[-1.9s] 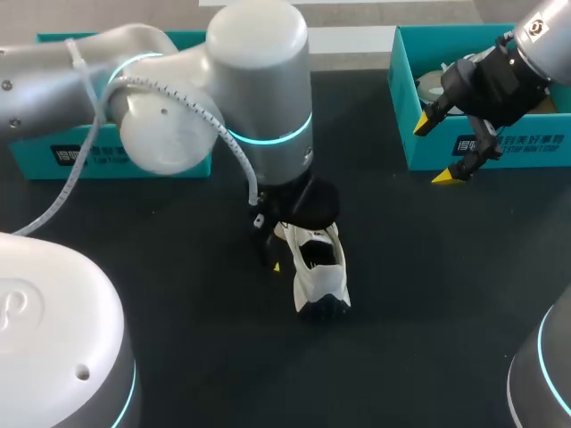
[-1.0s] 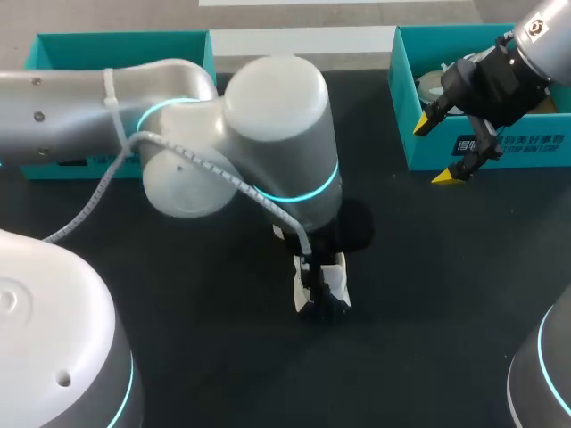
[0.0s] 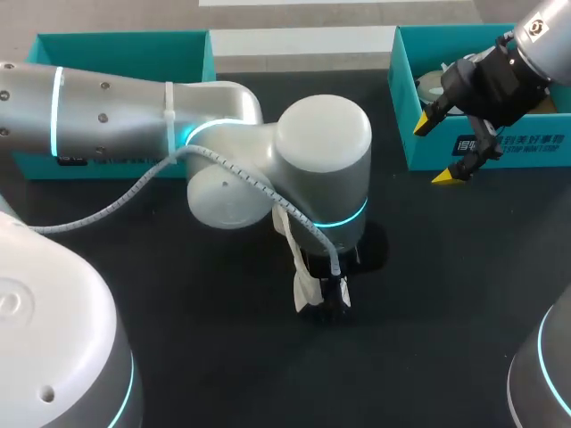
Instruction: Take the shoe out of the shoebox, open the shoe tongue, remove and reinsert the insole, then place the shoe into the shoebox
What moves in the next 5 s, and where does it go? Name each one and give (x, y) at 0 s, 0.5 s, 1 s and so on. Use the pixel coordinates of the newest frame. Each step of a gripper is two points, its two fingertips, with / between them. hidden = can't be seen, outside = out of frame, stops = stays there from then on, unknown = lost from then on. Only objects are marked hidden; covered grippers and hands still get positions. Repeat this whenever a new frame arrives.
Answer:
white sneaker with navy logo: (310, 244) (310, 244) (310, 244) (304, 223) (297, 173) (289, 123) (257, 100) (175, 70) (82, 51) (45, 45) (30, 41)
robot's left gripper: (327, 282)/(332, 308) (326, 279)/(333, 311) (323, 294)/(327, 312) (325, 297)/(325, 303) (296, 236)/(294, 243) (284, 189)/(282, 196) (239, 159)/(235, 164) (151, 123)/(146, 128) (48, 100)/(42, 104) (7, 91)/(0, 94) outside

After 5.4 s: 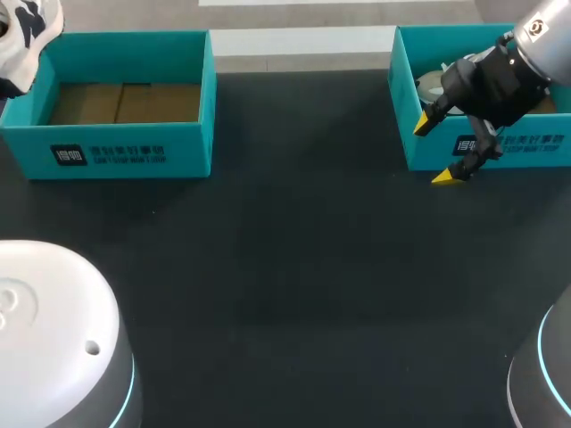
white sneaker with navy logo: (20, 37) (29, 36) (35, 38) (44, 40) (55, 43) (70, 62) (76, 66) (88, 72) (99, 88) (108, 105) (112, 119)
robot's left gripper: outside outside (9, 83)/(4, 87) (0, 80)/outside outside outside outside (11, 71)/(3, 69) (29, 87)/(21, 85) (38, 108)/(31, 106) (42, 126)/(35, 123)

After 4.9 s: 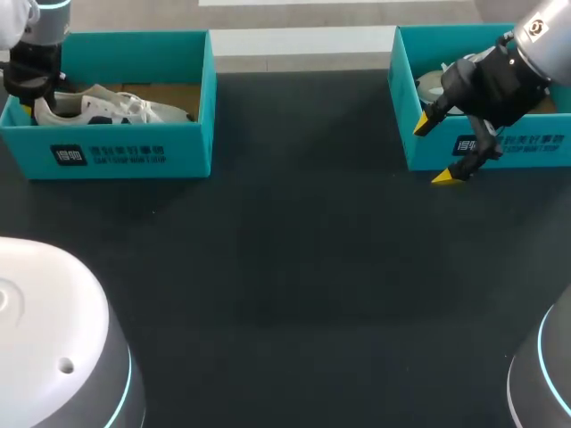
robot's left gripper: (42, 122)/(35, 120) (46, 138)/(39, 136) (55, 146)/(37, 140) (55, 127)/(32, 120) (44, 100)/(19, 97) (33, 83)/outside stops
robot's right gripper: (435, 185)/(419, 142) (435, 185)/(419, 142) (435, 185)/(419, 142) (435, 185)/(419, 142) (435, 185)/(419, 142) (438, 165)/(431, 123) (458, 102)/(475, 66) (448, 100)/(481, 68) (480, 72)/(523, 53) (513, 40)/(559, 34) (517, 33)/(563, 29)

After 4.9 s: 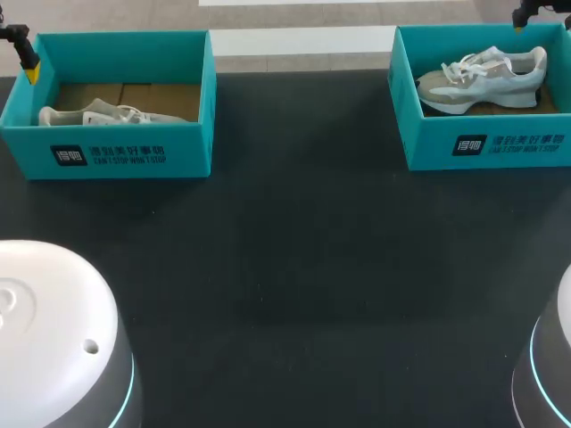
beige and white sneaker: (483, 83) (483, 83) (483, 83) (483, 83) (483, 83) (483, 83) (483, 83) (483, 81) (486, 70) (491, 49) (498, 25)
robot's right gripper: (518, 33)/(563, 30) (518, 33)/(563, 30) (536, 41)/outside (530, 35)/outside (518, 53)/(559, 49) (525, 57)/(555, 54) (524, 71)/(551, 69) (529, 80)/(547, 78) (540, 77)/(545, 76) (555, 47)/(561, 45) (569, 15)/outside

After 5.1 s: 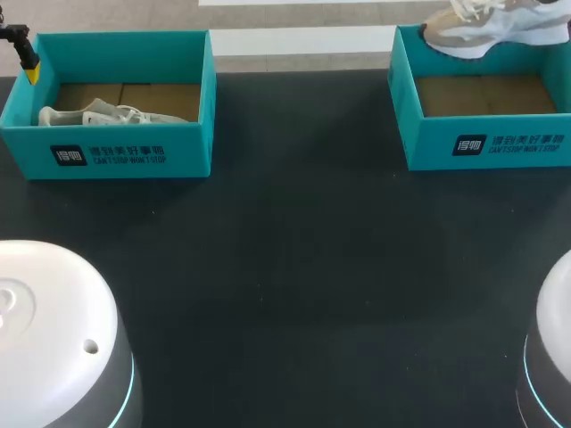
beige and white sneaker: (500, 21) (493, 8) (494, 9) (462, 17) (413, 47) (377, 71) (364, 78) (338, 119) (302, 184) (305, 190) (303, 191)
robot's right gripper: outside outside outside outside (503, 31)/(510, 28) (453, 69)/(461, 67) (451, 70)/(459, 67) (442, 106)/(450, 104) (406, 175)/(415, 174) (408, 182)/(416, 181) (407, 182)/(415, 181)

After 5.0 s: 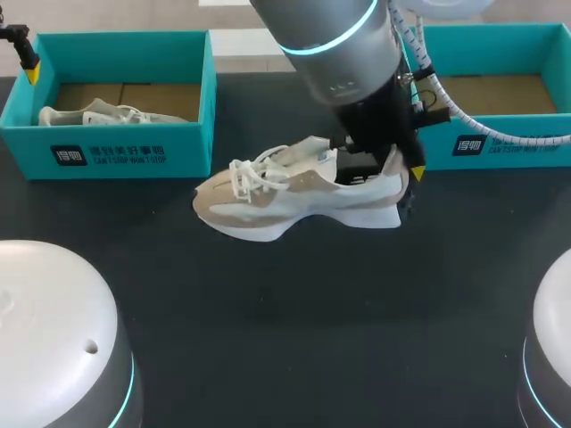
beige and white sneaker: (303, 191) (297, 221) (290, 250) (289, 268) (288, 272) stops
robot's right gripper: (407, 182)/(415, 181) (387, 218)/(394, 217) (370, 253)/(376, 252) (376, 265)/(382, 264) (370, 269)/(376, 268) (355, 268)/(383, 263) (330, 252)/(380, 236) (325, 254)/(366, 220) (319, 251)/(354, 214) (341, 257)/(354, 212) (357, 256)/(354, 211)

